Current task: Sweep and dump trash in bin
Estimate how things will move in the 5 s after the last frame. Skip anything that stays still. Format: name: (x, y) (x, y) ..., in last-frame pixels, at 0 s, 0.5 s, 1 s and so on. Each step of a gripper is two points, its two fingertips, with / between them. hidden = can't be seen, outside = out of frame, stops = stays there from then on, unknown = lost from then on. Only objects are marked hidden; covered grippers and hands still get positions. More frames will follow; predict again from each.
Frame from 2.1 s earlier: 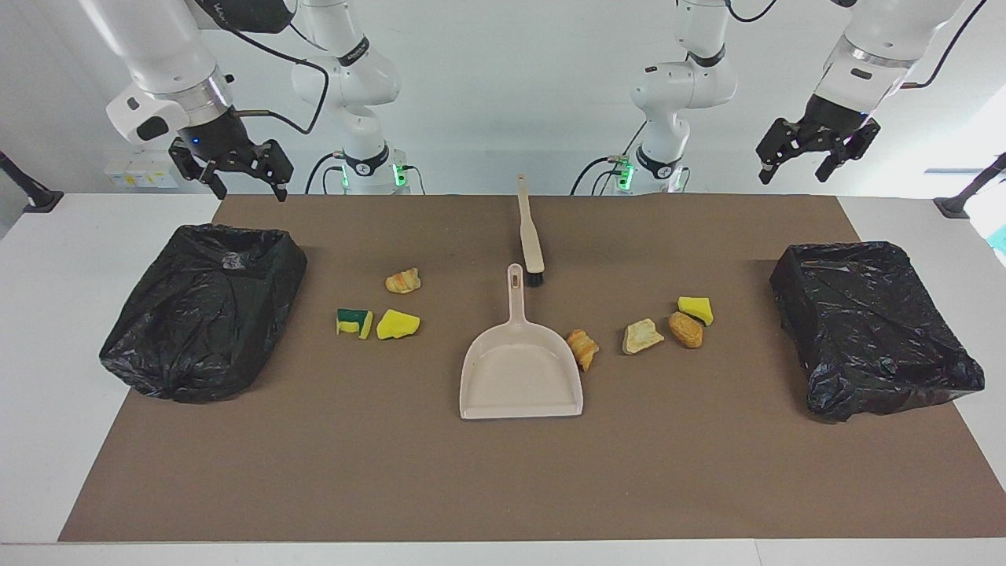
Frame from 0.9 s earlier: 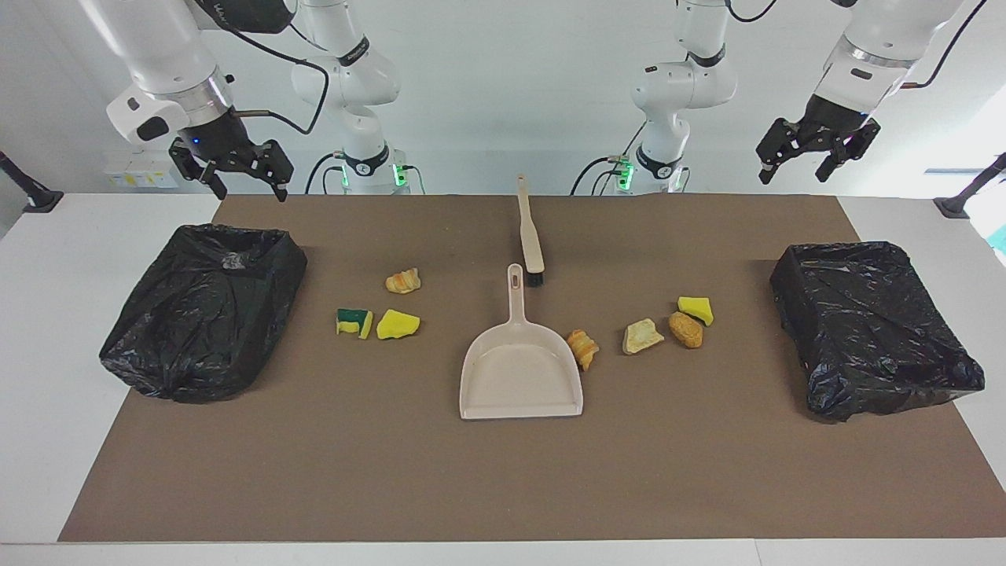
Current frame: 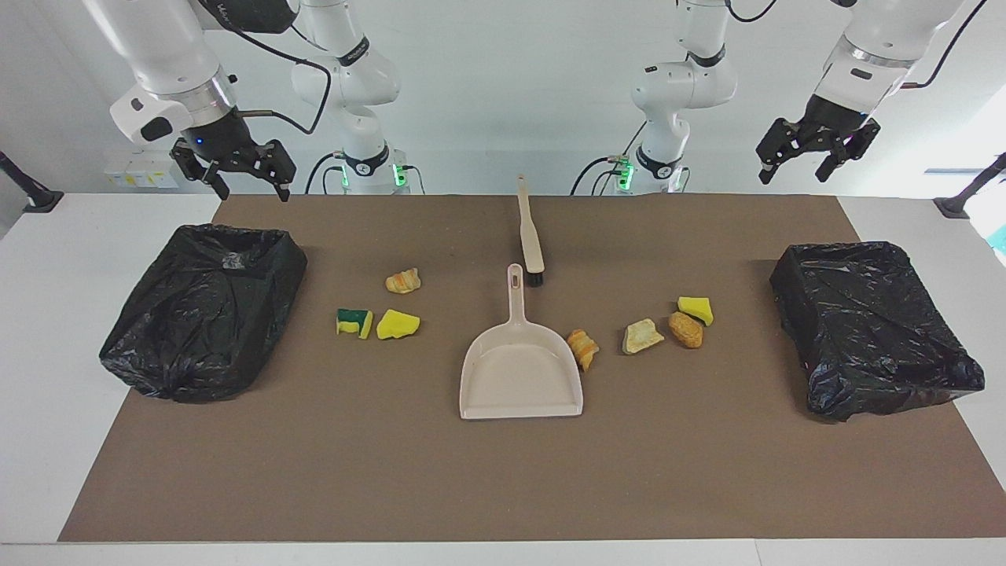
robot's right gripper: (228, 196)/(283, 198) (228, 196)/(284, 198) (249, 217)/(306, 215) (287, 241)/(343, 233) (343, 253)/(395, 242) (438, 269)/(488, 262) (492, 300)/(538, 294) (509, 313)/(548, 308) (500, 308)/(535, 307) (507, 305)/(523, 306) (505, 301)/(519, 301)

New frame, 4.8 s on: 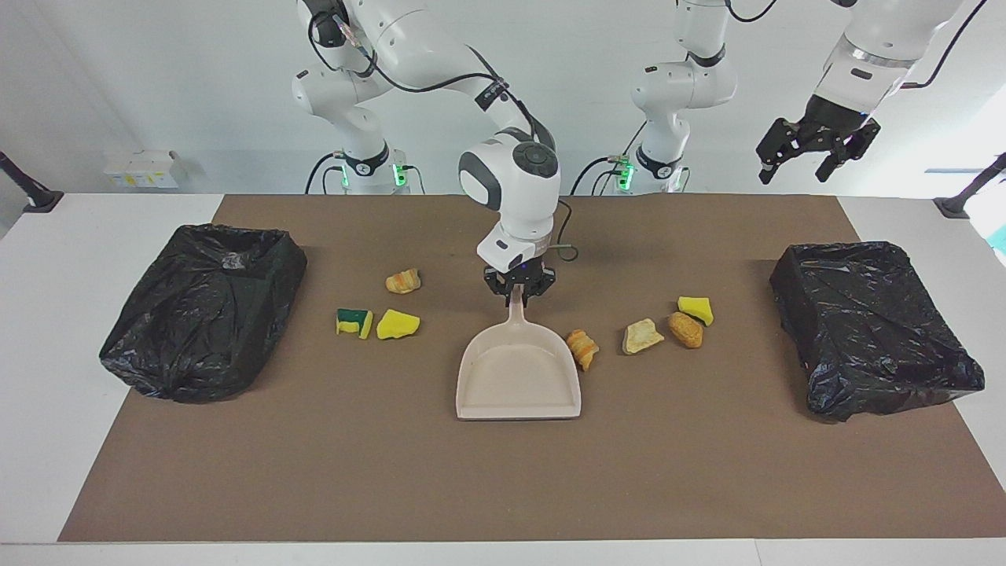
beige dustpan: (517, 362) (492, 359) (459, 347) (454, 332) (453, 299) (451, 294) (455, 298) stops
beige hand brush: hidden (530, 239) (530, 239) (530, 239) (530, 239) (530, 239) (530, 239) (530, 239) (530, 240) (532, 243) (573, 247)
robot's left gripper: (767, 180)/(820, 177) (768, 180)/(820, 177) (768, 180)/(820, 177) (715, 176)/(768, 176) (590, 174)/(636, 175) (523, 184)/(563, 188) (513, 207)/(550, 210) (509, 206)/(544, 210) (517, 210)/(536, 212) (525, 213)/(535, 214) (554, 212)/(565, 213)
robot's right gripper: (508, 305)/(522, 305) (470, 294)/(486, 292) (408, 292)/(422, 284) (389, 289)/(397, 276) (390, 289)/(392, 276) (394, 302)/(394, 289) (398, 305)/(398, 292) (398, 303)/(397, 291) (397, 303)/(397, 291) (396, 304)/(395, 291) (407, 303)/(406, 291)

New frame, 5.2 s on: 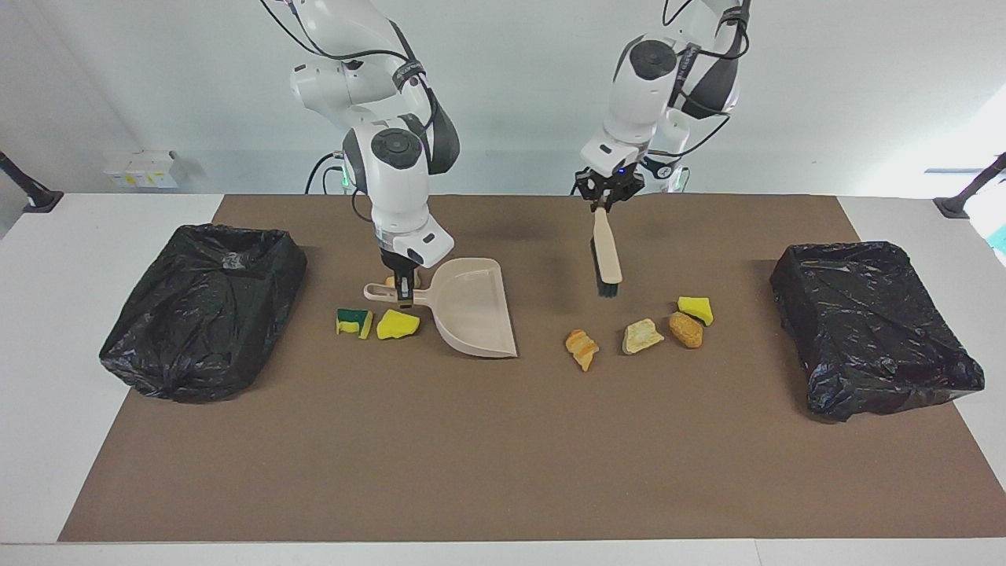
beige dustpan: (462, 305) (468, 314) (471, 318) (472, 319) (481, 318) (494, 316) stops
beige hand brush: (605, 248) (700, 275) (729, 292) (707, 299) (646, 296) (578, 287) (570, 280) (597, 280) (591, 279) (547, 270) (555, 265)
small croissant: (582, 349) (582, 349) (582, 349) (582, 349) (548, 344) (499, 334) (493, 330) (492, 329) (491, 328) (487, 326) (480, 325)
pale bread chunk: (641, 336) (641, 336) (641, 336) (641, 336) (598, 334) (532, 332) (519, 335) (519, 335) (517, 334) (512, 329) (506, 323)
brown oval bread roll: (685, 329) (685, 329) (685, 329) (678, 332) (628, 330) (558, 321) (546, 314) (557, 312) (546, 311) (526, 299) (517, 293)
yellow sponge wedge: (695, 308) (695, 308) (696, 307) (678, 306) (619, 302) (555, 297) (535, 290) (521, 285) (515, 287) (509, 287) (497, 290)
robot's left gripper: (595, 211)/(606, 212) (690, 241)/(701, 241) (727, 259)/(739, 259) (693, 267)/(704, 266) (618, 273)/(629, 273) (566, 255)/(577, 257) (545, 243)/(556, 246) (594, 243)/(606, 244) (585, 244)/(596, 246) (543, 236)/(554, 239) (543, 236)/(554, 239)
robot's right gripper: (405, 307)/(405, 295) (411, 308)/(412, 296) (414, 314)/(415, 303) (415, 315)/(415, 303) (420, 315)/(421, 303) (436, 314)/(437, 303) stops

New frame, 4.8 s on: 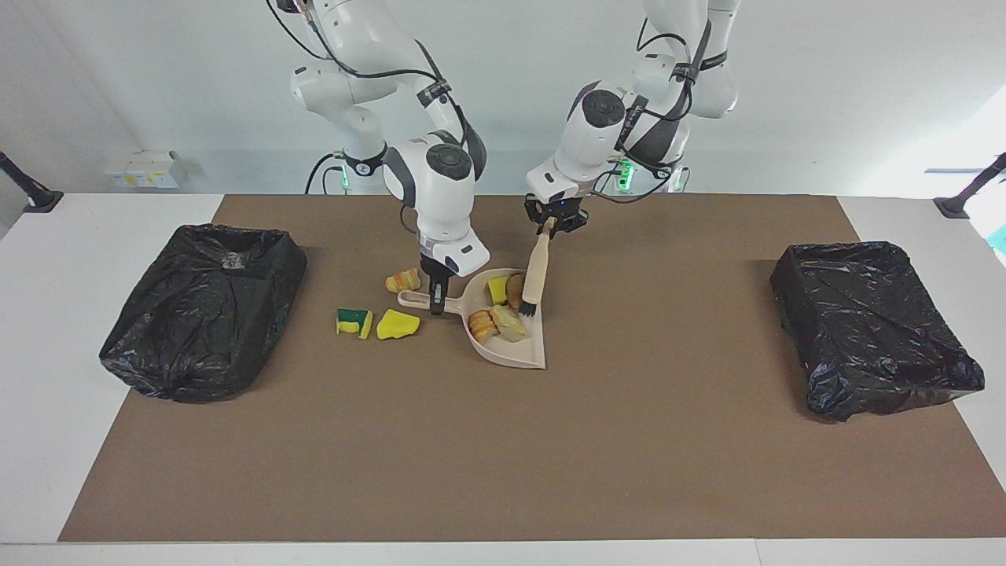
beige dustpan: (494, 316) (488, 319) (475, 321) (421, 310) (384, 306) (320, 296) (185, 267) (156, 258) (137, 242) (99, 235) (108, 237)
beige hand brush: (536, 266) (587, 264) (619, 257) (557, 249) (533, 248) stops
small croissant: (483, 324) (477, 327) (464, 329) (411, 323) (375, 319) (313, 311) (179, 279) (152, 270) (194, 283) (206, 288) (206, 288)
pale bread chunk: (508, 322) (503, 325) (493, 325) (440, 317) (405, 312) (345, 305) (214, 279) (190, 275) (232, 282) (245, 285) (245, 285)
brown oval bread roll: (517, 292) (516, 295) (508, 296) (457, 283) (422, 277) (363, 269) (241, 247) (220, 247) (242, 257) stops
yellow sponge wedge: (498, 289) (494, 291) (486, 291) (433, 279) (397, 273) (338, 265) (216, 240) (189, 235) (185, 232) (159, 238) (171, 247)
robot's left gripper: (539, 234)/(549, 238) (579, 229)/(591, 231) (611, 218)/(623, 218) (541, 212)/(551, 212) (518, 220)/(529, 219) (519, 223)/(534, 223) (536, 246)/(573, 239) (597, 267)/(637, 262) (667, 270)/(709, 269) (698, 241)/(743, 241) (732, 190)/(784, 190)
robot's right gripper: (436, 314)/(437, 303) (432, 315)/(434, 304) (415, 315)/(418, 303) (357, 310)/(359, 297) (277, 309)/(280, 295) (178, 295)/(184, 281) (87, 246)/(96, 233) (64, 213)/(75, 201) (43, 189)/(52, 177) (30, 185)/(36, 172) (46, 191)/(50, 178)

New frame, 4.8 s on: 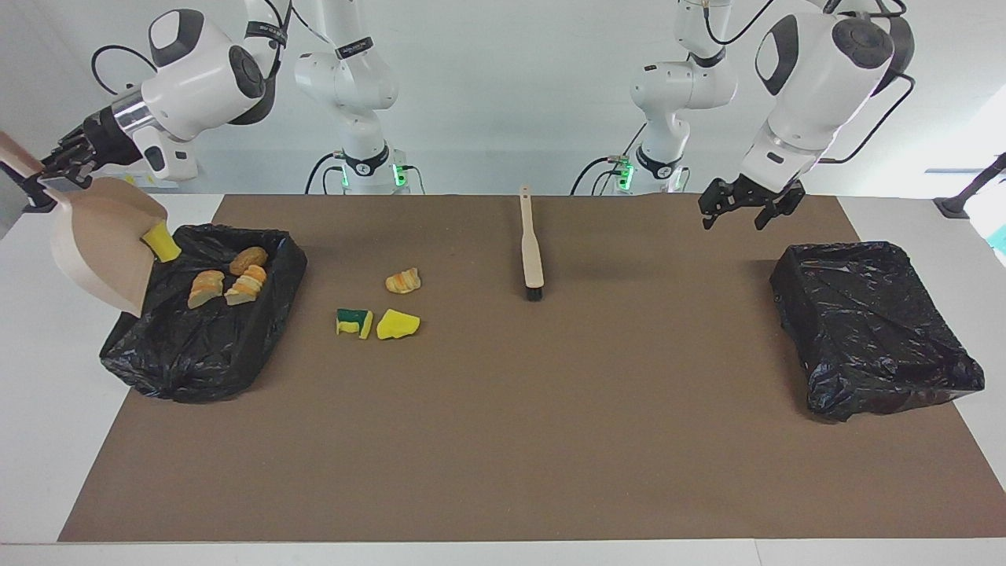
beige dustpan: (97, 234) (127, 242) (207, 263) (256, 279) (328, 308) (400, 326) (463, 343) (503, 359) (516, 368) stops
yellow sponge wedge: (160, 241) (189, 258) hidden (196, 263) stops
robot's left gripper: (718, 215)/(768, 215) (743, 183)/(797, 183) (757, 191)/(811, 190) (766, 189)/(820, 188) (772, 185)/(824, 185) stops
robot's right gripper: (36, 188)/(41, 174) (64, 198)/(70, 185) (145, 228)/(155, 218) (225, 236)/(240, 230) (316, 249)/(333, 245) (405, 261)/(421, 259) (470, 278)/(485, 278) (508, 306)/(522, 307) (505, 312)/(536, 312) (493, 289)/(538, 290) (507, 239)/(548, 242)

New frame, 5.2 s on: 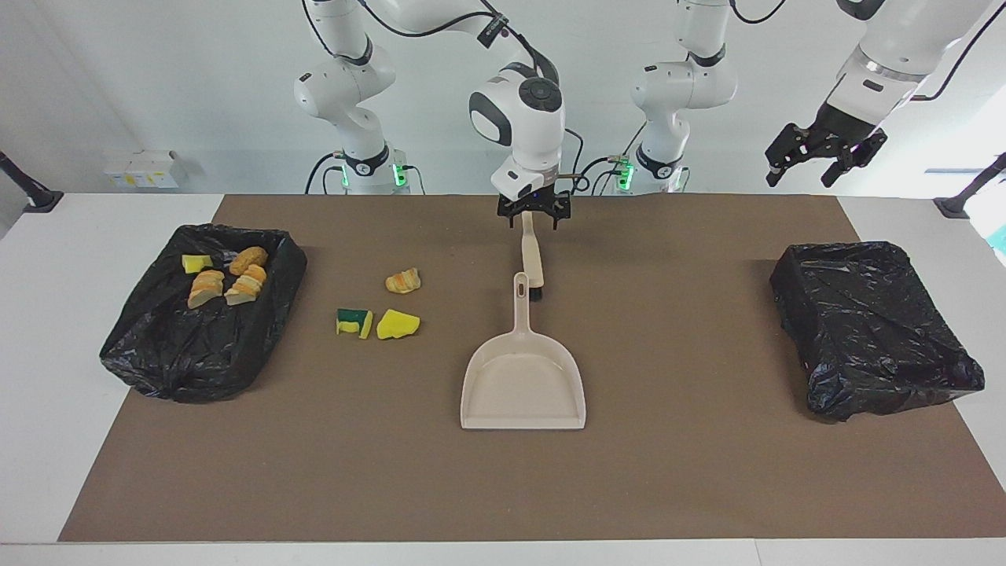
beige hand brush: (531, 252) (531, 252) (528, 251) (520, 249) (475, 248) (414, 257) (352, 275) (332, 291) (338, 292) (350, 291) (363, 289)
green and yellow sponge piece: (354, 322) (354, 322) (354, 322) (354, 322) (354, 322) (354, 322) (352, 321) (345, 314) (357, 310) (370, 308) (382, 308)
robot's left gripper: (774, 183)/(825, 182) (772, 183)/(823, 183) (771, 183)/(821, 183) (767, 188)/(819, 188) (740, 205)/(792, 207) (642, 247)/(693, 250) (565, 279)/(612, 281) (519, 305)/(564, 306) (507, 307)/(551, 308) (500, 300)/(541, 302) (514, 306)/(533, 307)
robot's right gripper: (513, 226)/(552, 228) (506, 212)/(542, 214) (519, 218)/(540, 218) (521, 218)/(531, 218) (482, 201)/(492, 203) (429, 216)/(439, 220) (371, 233)/(381, 238) (342, 248)/(353, 251) (331, 250)/(342, 249) (346, 248)/(357, 247) (368, 246)/(379, 246)

